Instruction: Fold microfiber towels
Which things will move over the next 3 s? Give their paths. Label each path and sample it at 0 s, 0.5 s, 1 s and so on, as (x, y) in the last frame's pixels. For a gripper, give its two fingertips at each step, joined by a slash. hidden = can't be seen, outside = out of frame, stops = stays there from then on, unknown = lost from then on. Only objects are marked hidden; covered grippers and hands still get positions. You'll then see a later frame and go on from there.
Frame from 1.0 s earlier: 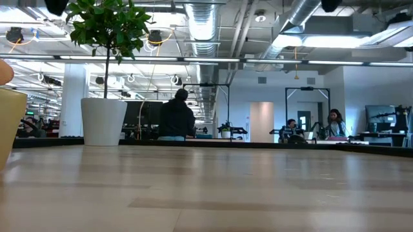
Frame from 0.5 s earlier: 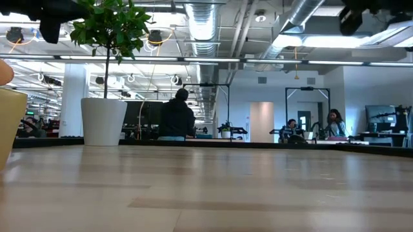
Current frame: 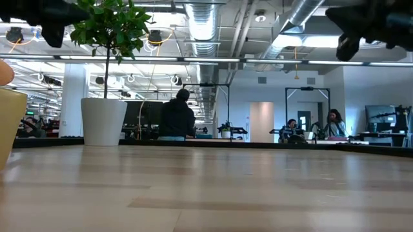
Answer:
robot's left gripper: (90, 14)/(90, 14) (96, 53)/(96, 53) (98, 54)/(98, 54) stops
robot's right gripper: (329, 7)/(328, 8) (326, 24)/(325, 25) (322, 57)/(321, 59) (323, 65)/(322, 67) stops

